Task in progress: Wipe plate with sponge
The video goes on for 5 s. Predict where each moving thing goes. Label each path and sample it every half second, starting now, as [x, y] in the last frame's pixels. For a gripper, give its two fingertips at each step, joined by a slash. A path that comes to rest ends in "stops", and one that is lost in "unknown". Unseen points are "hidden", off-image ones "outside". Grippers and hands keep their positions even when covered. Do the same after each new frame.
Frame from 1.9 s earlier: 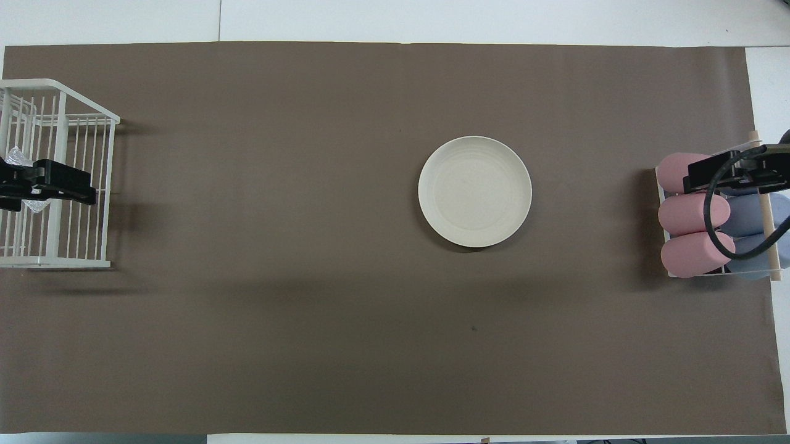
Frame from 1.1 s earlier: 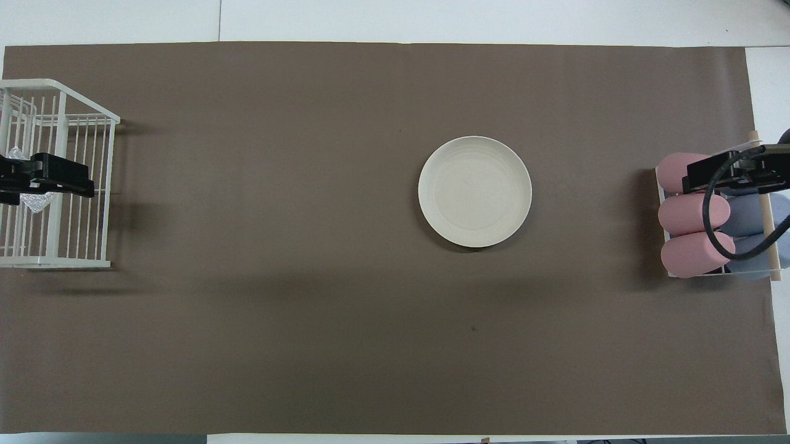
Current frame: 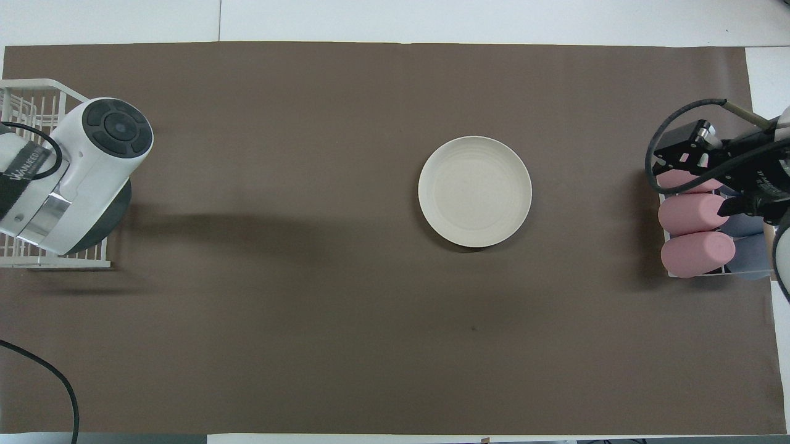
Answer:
robot's left gripper: [82, 186]/[15, 178] [72, 186]/[15, 178] [43, 183]/[41, 183] [33, 173]/[30, 173] [30, 163]/[27, 163] [119, 157]/[117, 158] [202, 188]/[201, 189] [262, 208]/[262, 209] [274, 235]/[274, 236] [276, 239]/[276, 240] [270, 242]/[270, 243]
robot's right gripper: [720, 205]/[657, 168] [658, 225]/[620, 163] [626, 233]/[602, 166] [582, 230]/[572, 161] [558, 242]/[546, 171] [537, 248]/[523, 178] [443, 254]/[437, 182] [341, 292]/[337, 223] [325, 274]/[320, 205] [323, 276]/[316, 210] [318, 269]/[314, 249]

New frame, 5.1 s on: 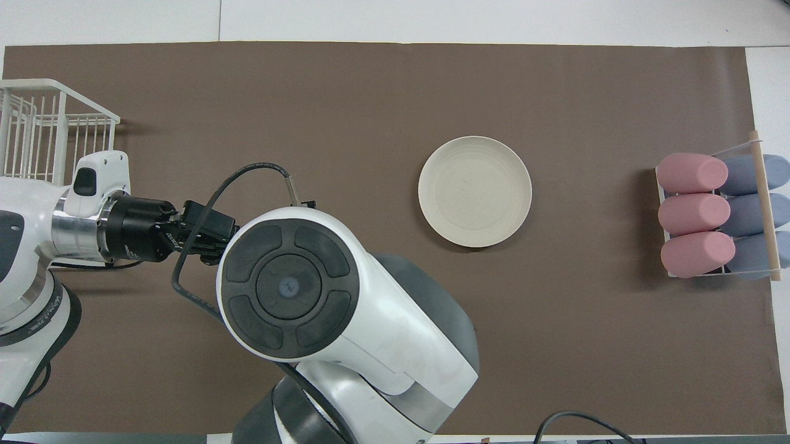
silver mesh sponge: hidden hidden [364, 219] [429, 203] [449, 219] [482, 204] [472, 205] [450, 211] [484, 199] [452, 210] [443, 212]
robot's left gripper: [270, 244]/[271, 245] [269, 244]/[271, 254] [238, 239]/[236, 262] [198, 229]/[176, 244] [169, 228]/[128, 234] [162, 227]/[120, 232] [162, 224]/[119, 231] [162, 220]/[119, 227] [162, 218]/[118, 226] [164, 219]/[120, 225] [171, 219]/[127, 226]
robot's right gripper: [315, 263]/[313, 255] [315, 261]/[314, 257] [381, 219]/[379, 215] [442, 204]/[441, 200] [461, 217]/[459, 214] [489, 198]/[487, 196] [485, 199]/[483, 197] [455, 207]/[454, 204] [498, 189]/[496, 187] [454, 208]/[452, 205] [449, 211]/[447, 208]

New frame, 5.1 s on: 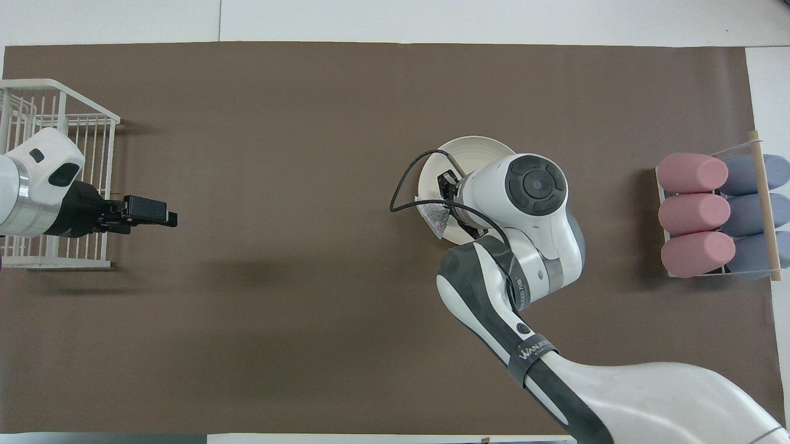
silver mesh sponge: [442, 212] [432, 210] [395, 227] [347, 238] [347, 234] [347, 234] [347, 234] [348, 232] [342, 233] [307, 231] [257, 229]
robot's left gripper: [171, 219]/[128, 227] [199, 207]/[167, 225] [209, 181]/[199, 214] [227, 173]/[226, 212] [292, 179]/[282, 219] [319, 189]/[307, 225] [327, 202]/[316, 232] [325, 219]/[325, 221] [323, 220]/[323, 222] [293, 214]/[293, 215] [219, 213]/[218, 214]
robot's right gripper: [449, 209]/[448, 206] [466, 202]/[464, 198] [399, 236]/[398, 231] [361, 242]/[359, 237] [362, 240]/[361, 235] [363, 240]/[361, 235] [363, 239]/[362, 235] [364, 239]/[362, 234] [371, 243]/[366, 229] [435, 249]/[401, 194] [607, 199]/[548, 158]

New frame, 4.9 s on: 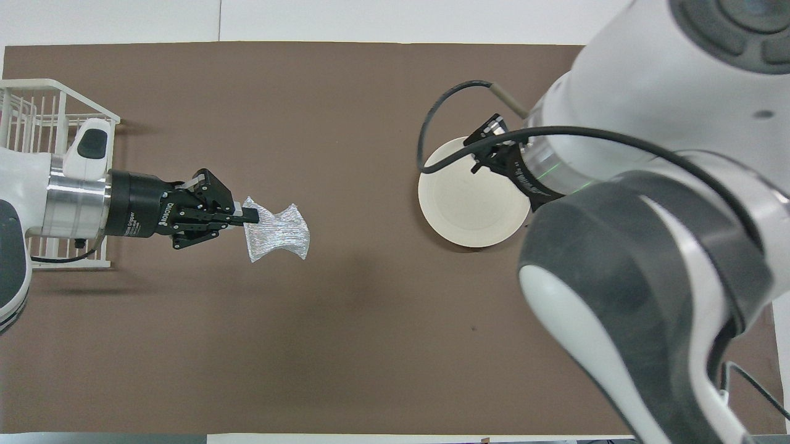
silver mesh sponge: [275, 231] [209, 225] hidden hidden hidden hidden hidden hidden hidden [42, 169] [42, 169]
robot's left gripper: [242, 215]/[241, 216] [159, 208]/[158, 209] [62, 191]/[59, 192] [6, 162]/[3, 162] [44, 165]/[42, 165] [54, 164]/[49, 164] [77, 161]/[27, 162] [85, 155]/[14, 154] [70, 173]/outside [77, 207]/[5, 224] [82, 189]/[14, 207]
robot's right gripper: [558, 210]/[506, 163] [704, 184]/[634, 164] [757, 175]/[681, 174] [788, 189]/[710, 191] outside/[746, 206] [775, 204]/[708, 210] [777, 205]/[710, 210] stops

